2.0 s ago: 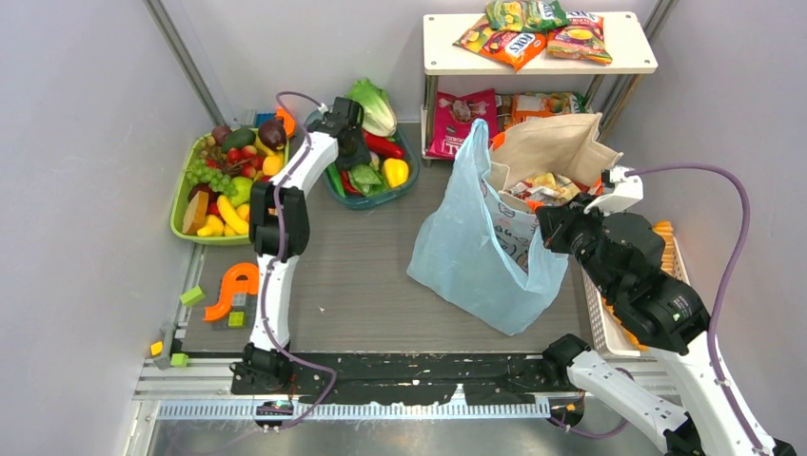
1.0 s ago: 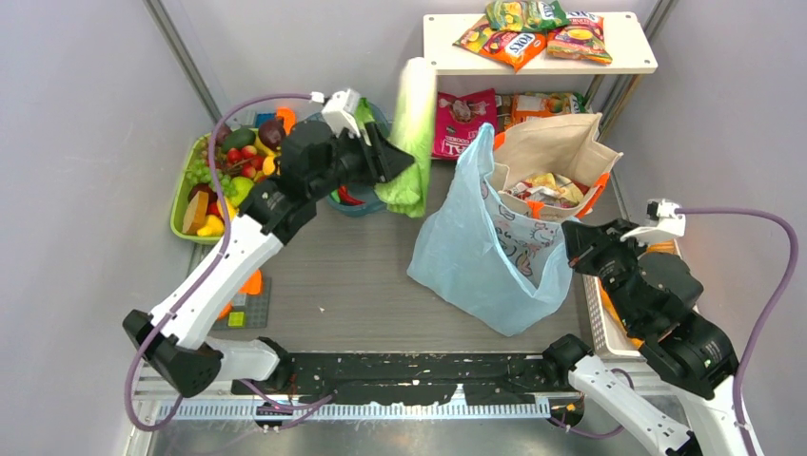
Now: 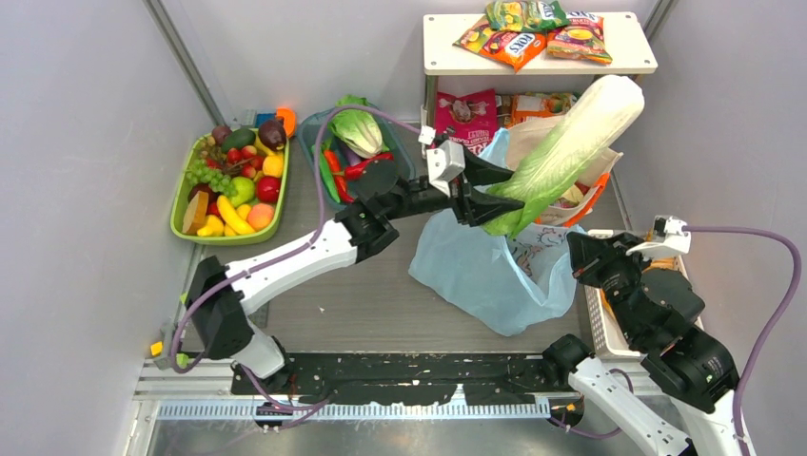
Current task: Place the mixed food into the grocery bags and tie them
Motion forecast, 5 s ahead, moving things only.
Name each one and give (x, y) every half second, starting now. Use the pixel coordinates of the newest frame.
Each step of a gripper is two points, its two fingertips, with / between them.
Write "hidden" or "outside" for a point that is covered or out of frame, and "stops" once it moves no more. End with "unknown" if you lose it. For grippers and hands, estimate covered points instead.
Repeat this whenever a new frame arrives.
long napa cabbage: (565, 156) (585, 174) (556, 219) (531, 224) (513, 238) (498, 240) (488, 242) (482, 245) (479, 254) (490, 252) (496, 253)
light blue plastic bag: (493, 249) (493, 249) (492, 258) (494, 260) (494, 266) (491, 267) (486, 267) stops
robot's left gripper: (519, 178)/(523, 201) (538, 188)/(540, 209) (510, 225)/(510, 245) (483, 218)/(482, 238) (463, 228)/(458, 246) (458, 224)/(452, 241) (445, 224)/(440, 241) (443, 232)/(437, 249) (449, 245)/(441, 262) (458, 234)/(450, 259) (467, 218)/(473, 259)
robot's right gripper: (571, 234)/(571, 235) (580, 234)/(581, 234) (593, 234)/(593, 234) (601, 235)/(601, 236) (595, 237)/(596, 237) (579, 223)/(580, 223) (564, 228)/(565, 228) (564, 224)/(565, 224) (559, 225)/(560, 225) stops

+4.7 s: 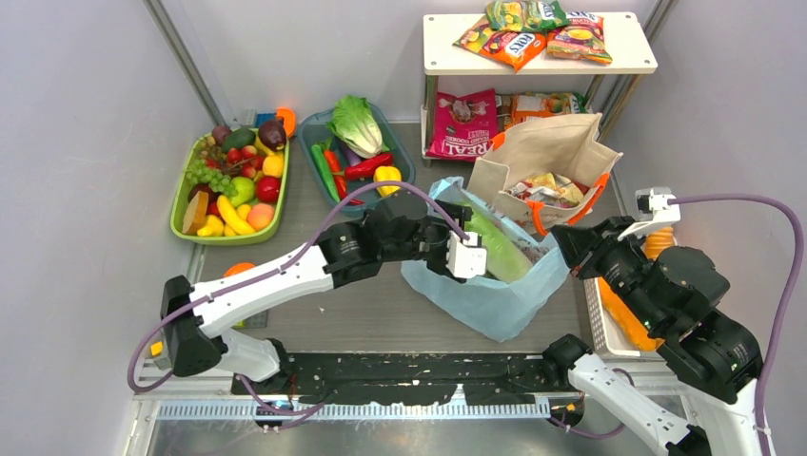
long napa cabbage: (497, 249) (496, 257) (496, 262) (495, 261) (489, 249) (484, 246) (499, 262) (514, 263) stops
light blue plastic bag: (485, 265) (484, 262) (483, 261) (484, 261) (490, 254) (488, 253) (501, 264) (518, 266) stops
robot's left gripper: (473, 217)/(470, 254) (439, 183)/(464, 227) (458, 160)/(486, 194) (475, 155)/(495, 178) (465, 147)/(466, 148) (414, 128)/(416, 130) (434, 146)/(449, 159) (376, 142)/(409, 151) (357, 153)/(392, 152) (370, 170)/(401, 167) (376, 179)/(400, 171)
robot's right gripper: (555, 227)/(556, 227) (553, 228)/(554, 228) (551, 227)/(552, 227) (546, 228)/(547, 228) (566, 215)/(567, 215) (583, 205)/(584, 205) (591, 217)/(592, 217) (584, 223)/(585, 223) (578, 221)/(579, 222) (562, 219)/(563, 219) (561, 217)/(562, 217)

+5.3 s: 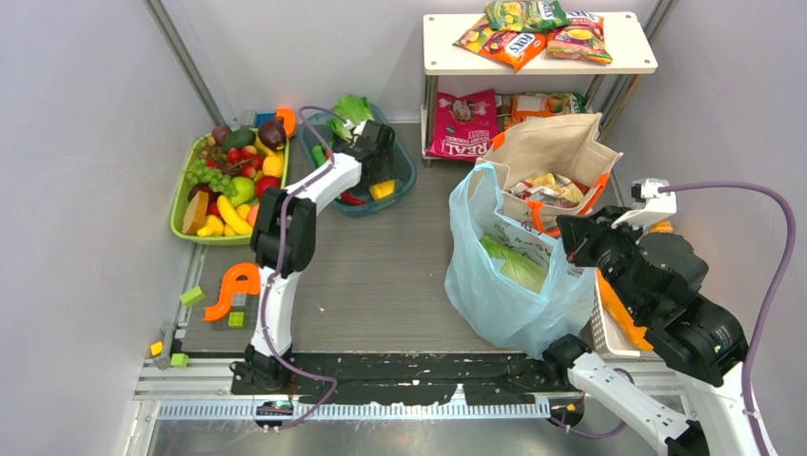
long napa cabbage: (514, 265) (515, 265) (518, 268) (518, 270) (518, 271) (517, 268) (515, 267) (514, 267) (513, 261) (475, 255) (434, 248)
yellow bell pepper: (382, 185) (391, 158) (447, 200) (491, 230) (509, 249) hidden hidden hidden (469, 271) hidden hidden
light blue plastic bag: (518, 267) (518, 267) (518, 269) (518, 271) (518, 272) (518, 276) (517, 271) (517, 271) (511, 264) (472, 256) (431, 248)
robot's left gripper: (369, 184)/(393, 176) (377, 145)/(406, 145) (446, 192)/(467, 222) (506, 221)/(523, 252) (502, 230)/(522, 269) (475, 203)/(505, 241) (424, 187)/(457, 212) (452, 179)/(475, 198) (455, 161)/(456, 161) (355, 168)/(355, 168) (330, 177)/(331, 177)
robot's right gripper: (560, 218)/(561, 218) (565, 220)/(566, 220) (578, 226)/(579, 226) (582, 228)/(583, 228) (581, 228)/(582, 228) (581, 228)/(582, 229) (577, 229)/(578, 229) (576, 230)/(577, 230) (571, 230)/(572, 230) (524, 197)/(525, 197) (491, 169)/(492, 169)

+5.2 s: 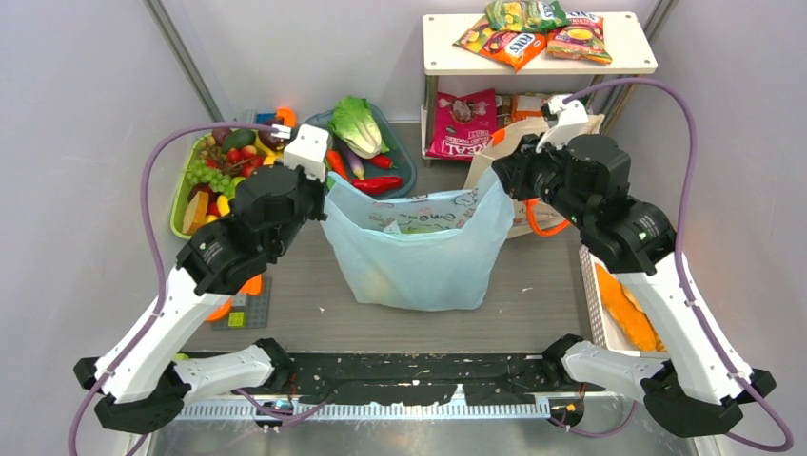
long napa cabbage: (419, 246) hidden hidden (394, 246) (392, 250) (389, 255) (386, 258) (389, 257) (394, 255) stops
yellow bell pepper: hidden (358, 290) (358, 290) (357, 292) (357, 299) (357, 308) stops
light blue plastic bag: (416, 246) (392, 244) (392, 246) (391, 246) (388, 250) (384, 255) (380, 260) (381, 260) (385, 260) stops
robot's left gripper: (323, 176)/(324, 177) (326, 178)/(326, 178) (324, 182)/(325, 182) (326, 185)/(327, 185) (326, 185)/(327, 185) (329, 186)/(329, 186) (287, 201)/(332, 214) (289, 235)/(329, 251) (325, 240)/(358, 259) (346, 235)/(366, 251) (352, 239)/(352, 239)
robot's right gripper: (496, 165)/(500, 164) (431, 189)/(460, 156) (348, 227)/(361, 186) (322, 234)/(326, 194) (327, 247)/(331, 205) (310, 242)/(316, 220) (317, 232)/(318, 231) (323, 229)/(323, 228) (324, 231)/(324, 230) (326, 235)/(326, 234) (349, 230)/(363, 195)

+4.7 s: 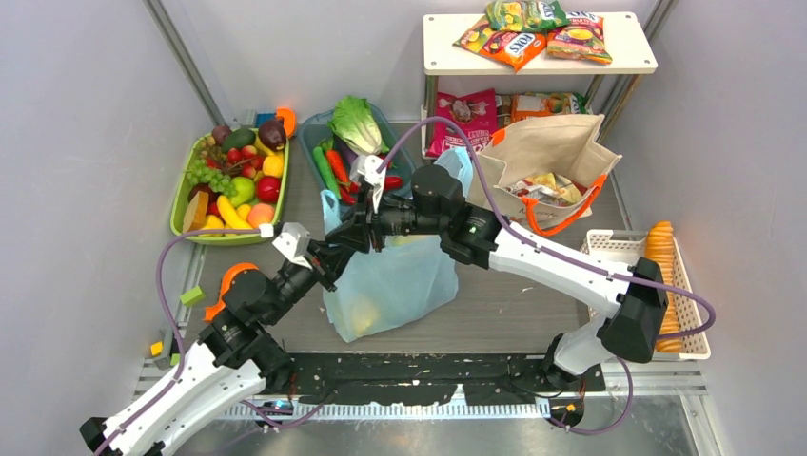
yellow bell pepper: (362, 315) (354, 309) (343, 304) (334, 297) (332, 295) (326, 288) (343, 275) (361, 286) (376, 271) (385, 250) (382, 250)
light blue plastic bag: (391, 261) (388, 258) (380, 252) (372, 246) (373, 240) (373, 237) (393, 239) (417, 259) (435, 249) (443, 233) (442, 232)
robot's left gripper: (358, 240)/(359, 241) (348, 238)/(348, 238) (334, 227)/(334, 228) (322, 214)/(322, 214) (322, 204)/(323, 204) (323, 202)/(324, 202) (326, 204)/(326, 204) (371, 218)/(371, 218) (399, 185)/(400, 186) (404, 174)/(405, 175) (402, 172)/(403, 173)
robot's right gripper: (328, 241)/(330, 231) (407, 195)/(431, 161) (447, 233)/(470, 207) (424, 222)/(443, 198) (417, 176)/(432, 166) (408, 174)/(408, 173) (452, 189)/(452, 188) (488, 229)/(488, 228) (517, 208)/(518, 208) (495, 219)/(531, 203) (496, 220)/(530, 209)

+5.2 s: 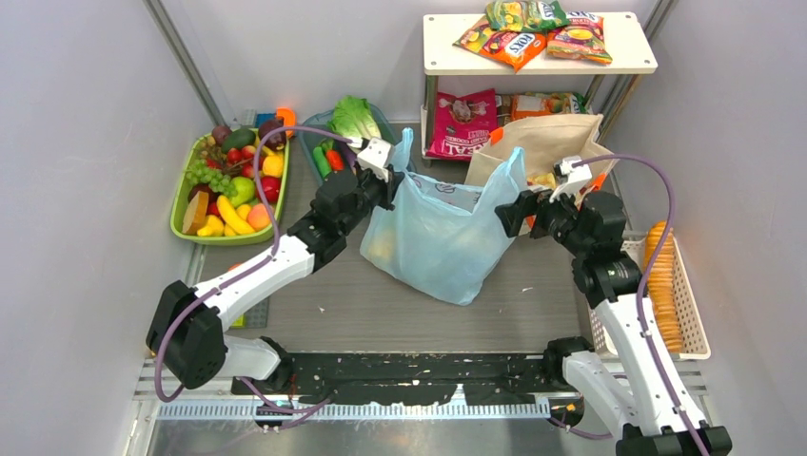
yellow bell pepper: (381, 249) (378, 249) (379, 256) (382, 279) (381, 284) (379, 282) (378, 282) (379, 283) (381, 283) stops
light blue plastic bag: (441, 232) (436, 234) (432, 242) (431, 264) (432, 276) (432, 280) stops
robot's left gripper: (401, 172)/(402, 172) (399, 171)/(400, 171) (394, 183)/(395, 184) (406, 220)/(407, 220) (421, 220)/(421, 220) (425, 221)/(425, 222) (424, 222)/(424, 222) (424, 221)/(424, 222) (426, 224)/(426, 224) (435, 224)/(435, 224) (435, 223)/(435, 224)
robot's right gripper: (496, 210)/(529, 202) (490, 206)/(493, 205) (485, 206)/(486, 206) (469, 224)/(470, 224) (451, 235)/(452, 235) (456, 243)/(462, 239) (475, 239)/(494, 231) (463, 264)/(486, 246) (468, 242)/(469, 241) (460, 251)/(470, 243) (458, 270)/(476, 250)

